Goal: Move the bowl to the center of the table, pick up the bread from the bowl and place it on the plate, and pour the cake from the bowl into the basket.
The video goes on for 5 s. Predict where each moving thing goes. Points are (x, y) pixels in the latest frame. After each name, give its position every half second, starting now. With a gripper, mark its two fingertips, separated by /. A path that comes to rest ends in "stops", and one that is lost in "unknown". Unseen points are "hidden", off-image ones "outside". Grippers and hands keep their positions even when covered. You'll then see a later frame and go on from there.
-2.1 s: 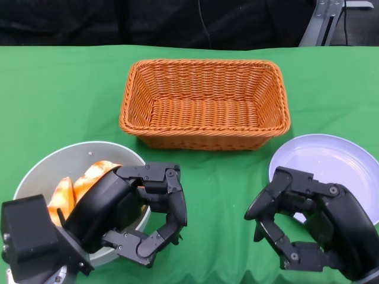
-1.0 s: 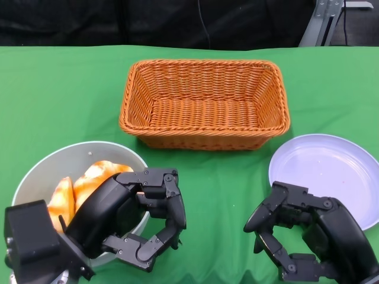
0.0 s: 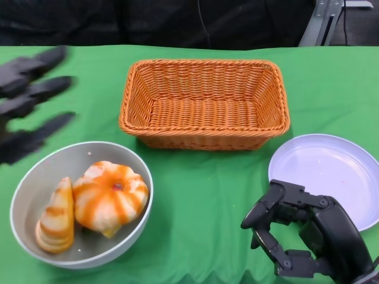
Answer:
grey bowl: (82, 205) (82, 205) (82, 205) (82, 205) (88, 206) (102, 210) (115, 215) (128, 218) (140, 221) (153, 224) (165, 227)
croissant-shaped bread: (57, 217) (57, 217) (57, 217) (57, 217) (61, 217) (74, 221) (87, 225) (99, 227) (111, 229) (123, 231) (134, 233)
round ring-shaped bread: (110, 196) (110, 196) (110, 196) (111, 197) (116, 198) (130, 203) (144, 208) (156, 212) (168, 216) (181, 220) (192, 225)
yellow cake slice: (104, 217) (104, 217) (104, 217) (105, 217) (109, 218) (121, 223) (133, 228) (144, 232) (154, 236) (164, 240) (173, 244)
left gripper: (75, 114)/(66, 50) (29, 141)/(11, 104) (32, 167)/(13, 139) (41, 189)/(27, 166) (50, 193)/(37, 168) (64, 195)/(50, 170) (79, 196)/(64, 173) (92, 194)/(79, 173) (105, 192)/(93, 173) (119, 190)/(108, 173) (133, 191)/(121, 172)
right gripper: (253, 229)/(241, 226) (253, 229)/(241, 227) (253, 230)/(240, 227) (252, 230)/(240, 228) (251, 230)/(238, 228) (249, 230)/(236, 228) (248, 231)/(235, 228) (246, 231)/(233, 229) stops

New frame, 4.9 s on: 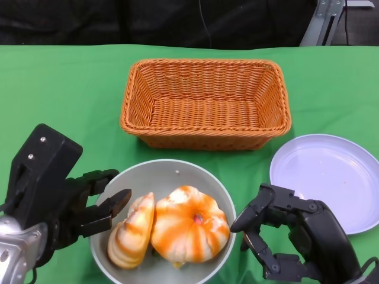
grey bowl: (163, 226) (171, 228) (181, 229) (186, 229) stops
croissant-shaped bread: (132, 233) (140, 234) (150, 234) (155, 232) stops
round ring-shaped bread: (190, 224) (198, 228) (207, 231) (211, 232) stops
yellow cake slice: (172, 244) (179, 247) (186, 249) stops
left gripper: (131, 191)/(119, 172) (140, 192)/(129, 172) (148, 192)/(140, 171) (146, 185)/(138, 159) (137, 175)/(128, 141) (129, 165)/(127, 125) (122, 141)/(117, 111) (112, 144)/(113, 123) (102, 146)/(109, 136) (97, 141)/(105, 137) (99, 129)/(106, 124)
right gripper: (244, 232)/(231, 230) (244, 232)/(231, 230) (243, 232)/(230, 230) (243, 232)/(230, 230) (243, 231)/(230, 229) (244, 232)/(231, 230) (243, 232)/(230, 227) (233, 231)/(214, 208) (224, 230)/(198, 190) (208, 231)/(176, 181) (191, 239)/(154, 191)

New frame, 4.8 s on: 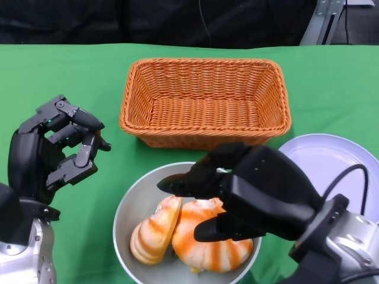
croissant-shaped bread: (156, 230) (156, 230) (156, 230) (156, 231) (155, 230) (152, 226) (152, 225) (162, 207) (173, 184) (197, 163) (270, 150)
round ring-shaped bread: (211, 232) (211, 232) (211, 232) (210, 232) (208, 230) (202, 225) (204, 226) (208, 226) (212, 226) (215, 225) (215, 225)
yellow cake slice: (189, 248) (189, 248) (189, 248) (189, 248) (188, 248) (184, 242) (185, 241) (187, 241) (190, 242) stops
left gripper: (97, 131)/(104, 126) (102, 125)/(110, 121) (101, 120)/(110, 116) (100, 117)/(110, 112) (98, 113)/(108, 108) (100, 110)/(109, 105) (101, 111)/(110, 107) (98, 115)/(108, 110) (95, 118)/(105, 113) (93, 121)/(103, 116) (91, 121)/(101, 116)
right gripper: (194, 234)/(158, 185) (187, 247)/(149, 201) (174, 254)/(136, 209) (171, 262)/(135, 218) (163, 261)/(132, 220) (154, 255)/(124, 217) (154, 254)/(124, 220) (162, 234)/(135, 198) (171, 208)/(149, 169) (192, 184)/(175, 144) (260, 169)/(251, 131)

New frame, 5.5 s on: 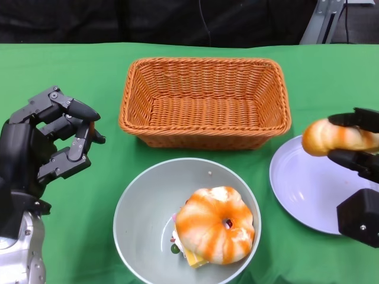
croissant-shaped bread: (342, 137) (361, 140) (366, 142) (355, 149) (341, 155) (331, 159) (327, 160) stops
lavender plate: (327, 184) (327, 184) (327, 184) (327, 184) (327, 184) (327, 183) (326, 175) (324, 162) stops
left gripper: (90, 122)/(100, 117) (91, 127)/(102, 122) (92, 133)/(103, 128) (94, 136)/(104, 131) (95, 137)/(106, 132) (96, 138)/(107, 133) (97, 138)/(107, 134) (97, 139)/(107, 135) (97, 140)/(107, 135) (98, 139)/(108, 135) (100, 138)/(111, 134)
right gripper: (328, 154)/(328, 119) (344, 156)/(347, 122) (348, 156)/(354, 124) (336, 161)/(345, 129) (323, 166)/(332, 136) (313, 171)/(321, 141) (303, 176)/(311, 141) (291, 181)/(301, 135) (287, 173)/(295, 131) (245, 176)/(244, 128) (228, 205)/(216, 150)

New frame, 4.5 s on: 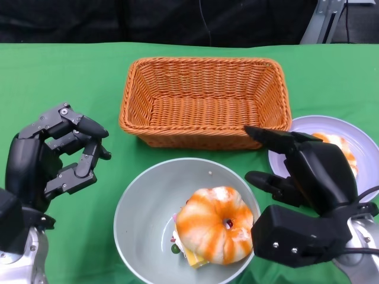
round ring-shaped bread: (215, 225) (215, 225) (215, 225) (212, 224) (208, 223) (204, 223) (199, 225) (195, 227) (194, 228) (195, 228) (193, 211)
yellow cake slice: (192, 243) (192, 243) (192, 243) (191, 243) (191, 243) (190, 243) (188, 246) (187, 247) (186, 247) (184, 250) (188, 247)
left gripper: (98, 139)/(108, 135) (100, 138)/(111, 134) (102, 137)/(113, 133) (104, 136)/(114, 132) (106, 134)/(116, 130) (107, 133)/(117, 129) (107, 133)/(118, 129) (107, 134)/(118, 130) (107, 134)/(118, 130) (106, 138)/(118, 134) (104, 137)/(116, 134)
right gripper: (245, 176)/(244, 128) (228, 205)/(216, 150) (211, 233)/(187, 172) (208, 248)/(177, 185) (208, 258)/(172, 195) (205, 266)/(167, 202) (198, 269)/(161, 206) (192, 265)/(157, 211) (187, 260)/(155, 212) (185, 255)/(160, 214) (182, 238)/(162, 193)

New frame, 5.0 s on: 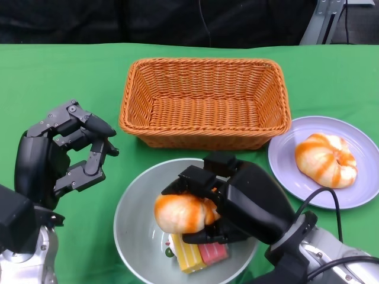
round ring-shaped bread: (193, 211) (228, 183) (263, 156) (319, 143) (361, 137) (372, 143) (367, 149) (354, 150) (346, 151) (344, 152) (342, 153)
left gripper: (104, 137)/(116, 134) (101, 136)/(113, 133) (98, 135)/(110, 131) (97, 137)/(109, 132) (96, 137)/(108, 133) (96, 138)/(108, 134) (97, 140)/(109, 136) (98, 143)/(109, 139) (98, 146)/(110, 142) stops
right gripper: (182, 238)/(162, 193) (214, 210)/(199, 163) (246, 182)/(236, 133) (300, 164)/(295, 119) (340, 156)/(339, 113) (352, 163)/(352, 119) (346, 169)/(348, 126) (333, 169)/(338, 127) (326, 170)/(332, 128) (325, 173)/(331, 128) (326, 178)/(330, 128)

